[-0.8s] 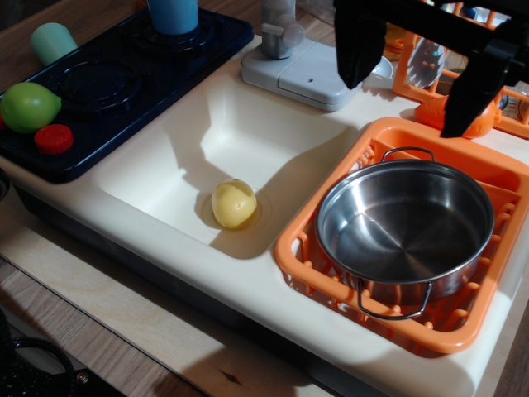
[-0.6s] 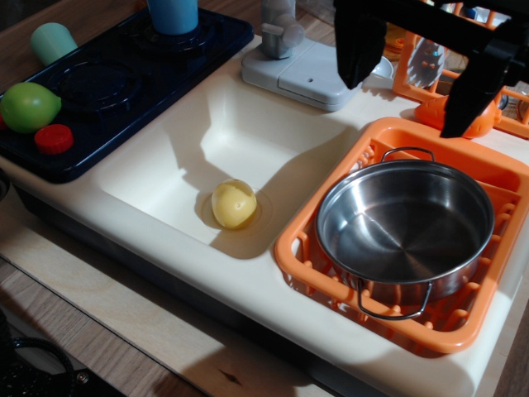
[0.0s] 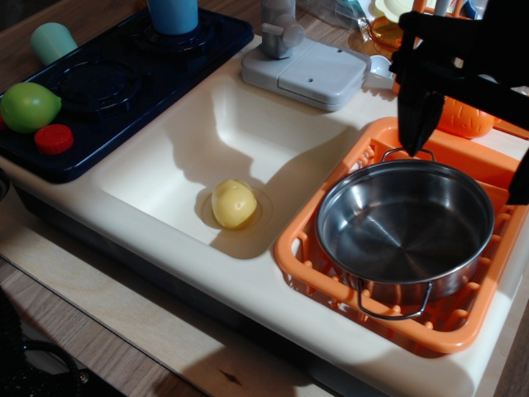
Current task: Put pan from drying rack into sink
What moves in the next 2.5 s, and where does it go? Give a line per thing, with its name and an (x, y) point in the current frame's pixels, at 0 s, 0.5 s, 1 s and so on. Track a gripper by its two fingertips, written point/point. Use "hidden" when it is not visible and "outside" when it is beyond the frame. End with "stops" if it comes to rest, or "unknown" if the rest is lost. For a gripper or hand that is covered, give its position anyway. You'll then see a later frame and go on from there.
silver metal pan: (405, 231) (405, 231) (403, 231) (399, 227) (366, 172) (300, 149)
black robot gripper: (412, 156)/(512, 203) (429, 199)/(523, 239) (438, 238)/(501, 265) (451, 259)/(482, 272) (424, 199)/(446, 210) (346, 177)/(364, 187)

